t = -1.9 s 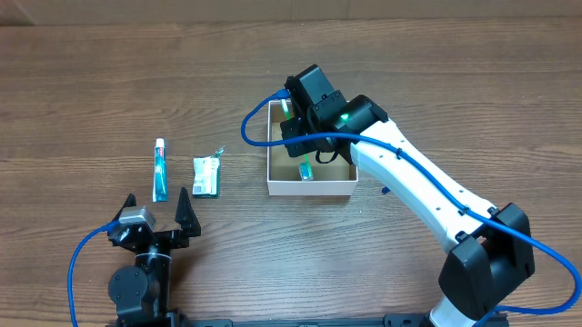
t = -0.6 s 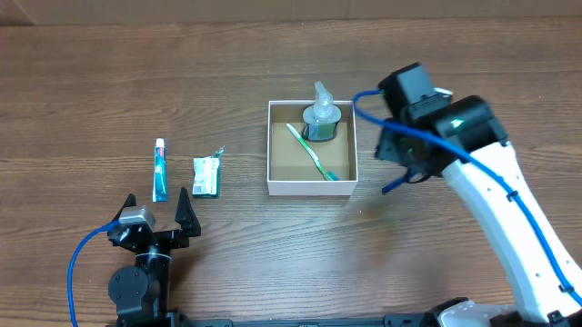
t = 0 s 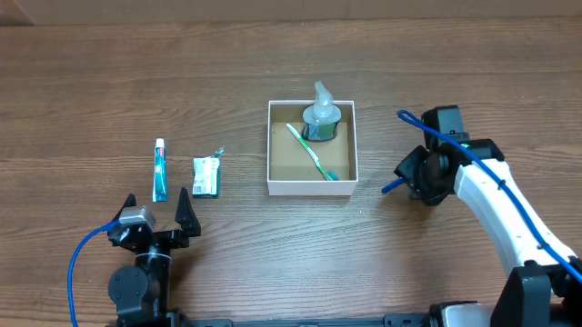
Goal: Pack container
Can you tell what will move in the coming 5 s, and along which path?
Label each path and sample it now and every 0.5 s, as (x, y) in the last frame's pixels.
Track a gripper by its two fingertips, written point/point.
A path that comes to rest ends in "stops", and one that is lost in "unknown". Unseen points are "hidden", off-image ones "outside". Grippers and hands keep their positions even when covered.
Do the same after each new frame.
blue razor: (399, 183) (399, 183) (399, 183) (402, 187) (380, 180) (358, 173) (336, 166) stops
robot's left gripper: (136, 195)/(183, 190) (136, 195)/(183, 190) (136, 195)/(183, 190) (136, 195)/(183, 190) (136, 195)/(183, 190) (136, 195)/(183, 190) (136, 195)/(183, 190) (136, 195)/(183, 190) (136, 195)/(183, 190) (136, 195)/(183, 190) (196, 193)/(220, 205)
robot's right gripper: (403, 175)/(418, 190) (401, 174)/(412, 191) (400, 177)/(413, 195) (404, 183)/(409, 190) (417, 182)/(419, 184) (404, 125)/(408, 126) (321, 140)/(328, 140) (341, 137)/(354, 138) (423, 125)/(469, 148) stops

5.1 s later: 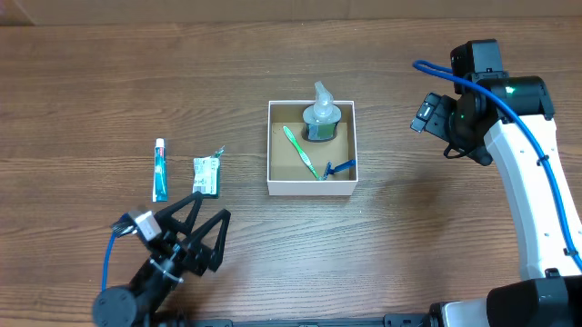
green and white packet: (206, 175) (206, 175) (206, 175) (206, 175) hidden hidden hidden (226, 168) hidden hidden hidden
robot's left gripper: (202, 196)/(225, 213) (158, 172)/(202, 169) (172, 163)/(215, 152) (187, 170)/(231, 168) (200, 176)/(227, 174) (194, 176)/(228, 174) (200, 170)/(212, 170) (202, 124)/(228, 122) (199, 176)/(242, 172) (198, 164)/(240, 171) (202, 165)/(239, 168)

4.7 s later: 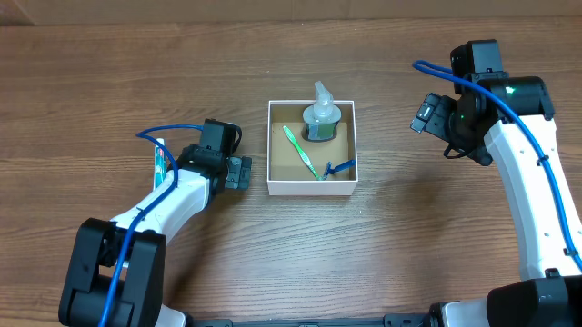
green toothbrush: (302, 153) (302, 153) (302, 153) (302, 153) (299, 152) (289, 152) stops
robot's left gripper: (199, 160)/(240, 166) (204, 166)/(237, 168) (201, 138)/(236, 139) (275, 115)/(312, 125) (296, 119)/(337, 132) (257, 123)/(302, 132) (145, 166)/(194, 151) (138, 171)/(181, 154) (146, 167)/(189, 159) (152, 153)/(192, 147) (158, 151)/(166, 149)

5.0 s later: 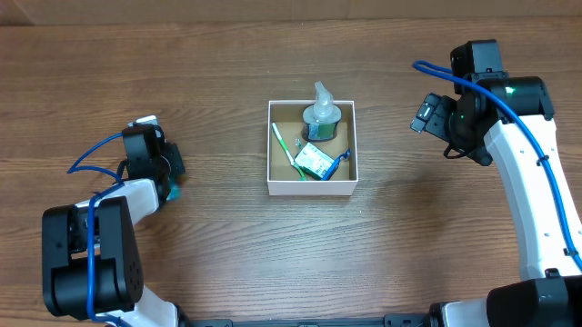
teal toothpaste tube: (165, 170) (165, 170) (177, 157) (197, 133) (222, 124) (254, 135) (286, 147) (292, 149) stops
robot's left gripper: (157, 151)/(167, 149) (145, 136)/(157, 132) (159, 150)/(167, 146) (164, 120)/(167, 119) (248, 100)/(250, 99) (281, 110)/(304, 104) (219, 99)/(248, 84) (176, 145)/(209, 119) stops
robot's right gripper: (424, 125)/(470, 148) (424, 126)/(470, 148) (424, 126)/(470, 148) (424, 126)/(470, 148) (424, 125)/(470, 148) (424, 126)/(470, 149) (424, 125)/(470, 148) (424, 125)/(470, 148) (424, 125)/(470, 148) (498, 38)/(545, 70) (531, 180)/(570, 179)

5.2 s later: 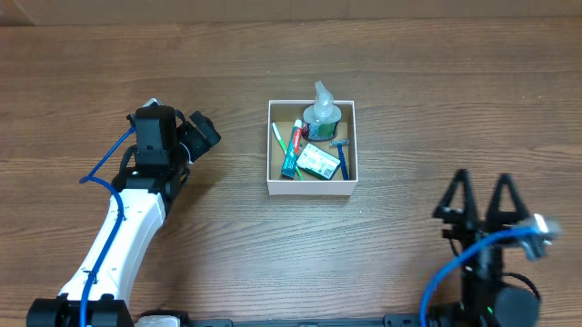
robot's left gripper: (176, 146)/(209, 120) (176, 146)/(209, 120) (176, 146)/(209, 120) (176, 146)/(209, 120) (176, 146)/(209, 120) (178, 148)/(213, 123) (137, 178)/(177, 179) (90, 246)/(130, 238) (105, 251)/(145, 232) (109, 214)/(159, 202) (143, 180)/(203, 190)
robot's right gripper: (461, 170)/(501, 174) (433, 179)/(478, 186) (426, 183)/(474, 187) (419, 185)/(468, 185) stops

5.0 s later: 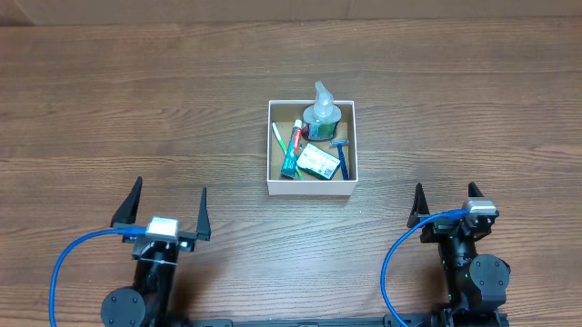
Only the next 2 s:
robot's left gripper: (143, 180)/(203, 190) (155, 186)/(207, 194) (149, 192)/(200, 193) stops

